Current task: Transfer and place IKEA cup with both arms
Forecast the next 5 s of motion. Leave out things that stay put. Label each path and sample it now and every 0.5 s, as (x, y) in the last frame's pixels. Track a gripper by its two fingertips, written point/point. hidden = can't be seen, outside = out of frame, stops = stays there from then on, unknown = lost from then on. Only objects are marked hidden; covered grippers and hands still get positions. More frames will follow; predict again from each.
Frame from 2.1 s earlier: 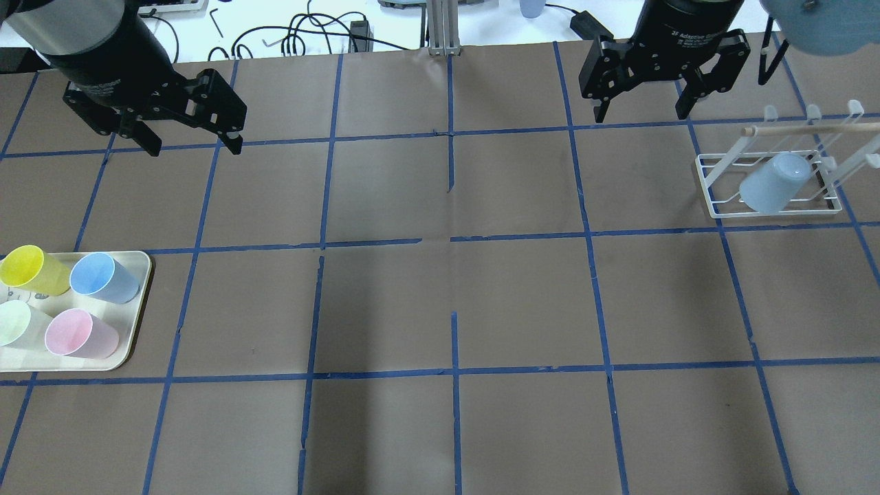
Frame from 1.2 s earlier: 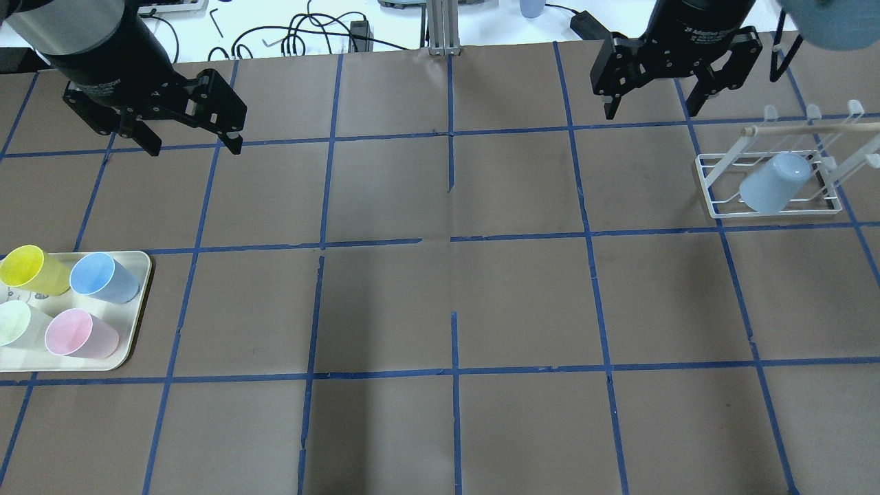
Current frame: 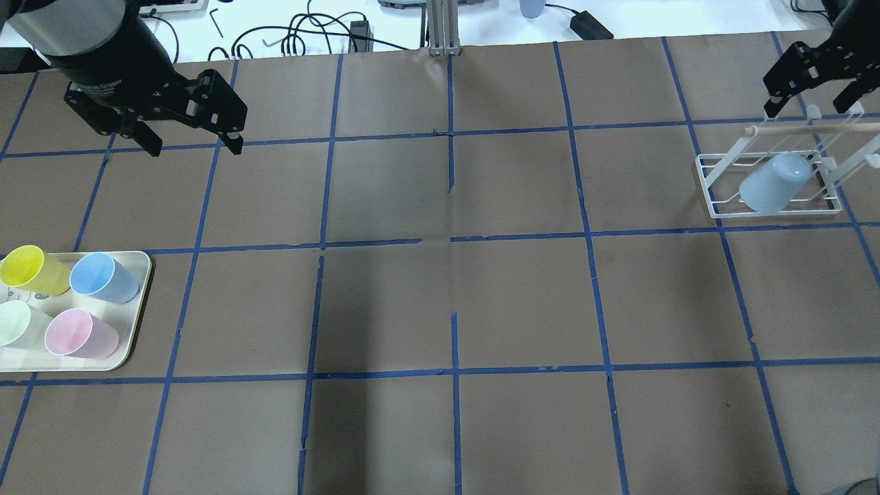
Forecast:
light blue plastic cup: (774, 183) (774, 183) (774, 183) (774, 183) (774, 183) (772, 184) (774, 181) (781, 175) (788, 169) (796, 161) (798, 150)
robot's right gripper: (772, 110)/(837, 106) (769, 144)/(826, 140) (764, 170)/(819, 165) (756, 179)/(809, 175) (753, 181)/(803, 177) (758, 179)/(801, 175) (758, 177)/(803, 173) (758, 177)/(797, 174) (762, 173)/(799, 170) (786, 153)/(827, 149) (784, 140)/(828, 139)

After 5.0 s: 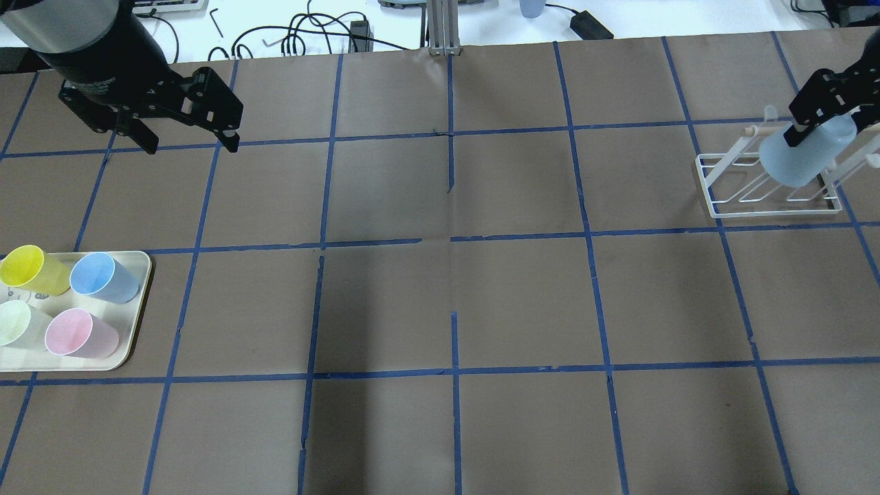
light blue plastic cup: (807, 150) (711, 148) (593, 130) (487, 83) (435, 70) (418, 72) (411, 74) (406, 75) stops
robot's left gripper: (158, 148)/(233, 146) (172, 149)/(242, 141) (208, 163)/(259, 139) (282, 159)/(307, 116) (326, 121)/(324, 55) (364, 121)/(350, 52) (396, 132)/(379, 64) (413, 143)/(400, 80) (416, 131)/(401, 75) (415, 118)/(397, 64) (414, 107)/(400, 65)
robot's right gripper: (790, 140)/(834, 138) (701, 134)/(735, 148) (585, 104)/(609, 138) (481, 40)/(497, 98) (431, 32)/(450, 97) (420, 35)/(441, 100) (415, 36)/(436, 101) (409, 37)/(431, 102) stops

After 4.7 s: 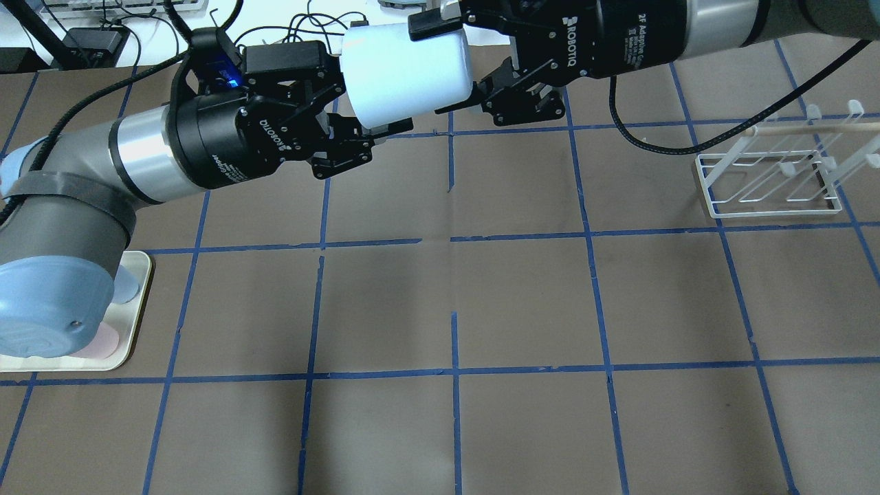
light blue plastic cup: (404, 74) (404, 68) (404, 62) (397, 57) (391, 61) (353, 107) (267, 158) (169, 210) hidden hidden hidden
robot's left gripper: (415, 114)/(399, 65) (413, 103)/(401, 67) (409, 91)/(403, 73) (406, 83)/(404, 79) (401, 86)/(400, 83) (352, 125)/(352, 122) (267, 179)/(269, 177) (152, 217)/(155, 216) (25, 253)/(27, 253) outside outside
robot's right gripper: (408, 35)/(430, 100) (408, 35)/(430, 101) (408, 33)/(431, 101) (416, 3)/(445, 100) outside/(492, 58) (537, 7)/(571, 80) (622, 96)/(685, 124) (672, 117)/(750, 123) (638, 119)/(713, 122) (613, 120)/(687, 121) (609, 115)/(683, 116)

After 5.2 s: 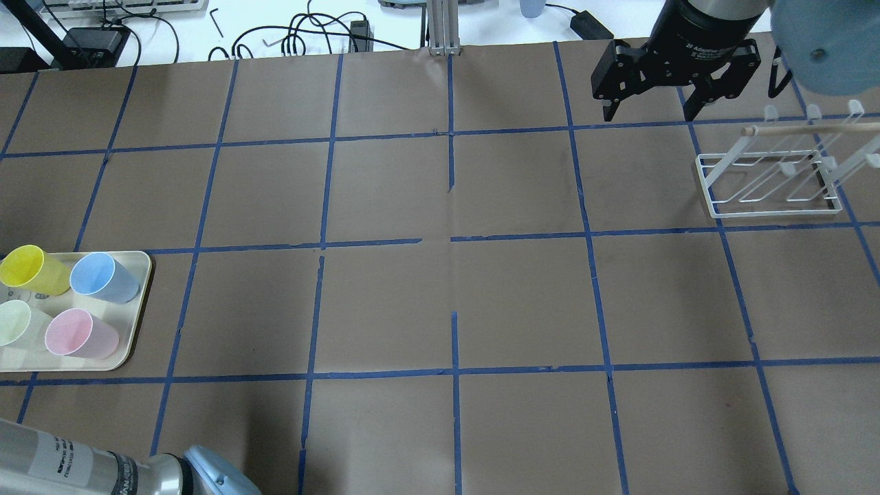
robot's left gripper: outside outside outside outside outside outside outside outside outside (15, 148)/(70, 141) (114, 154)/(181, 144)

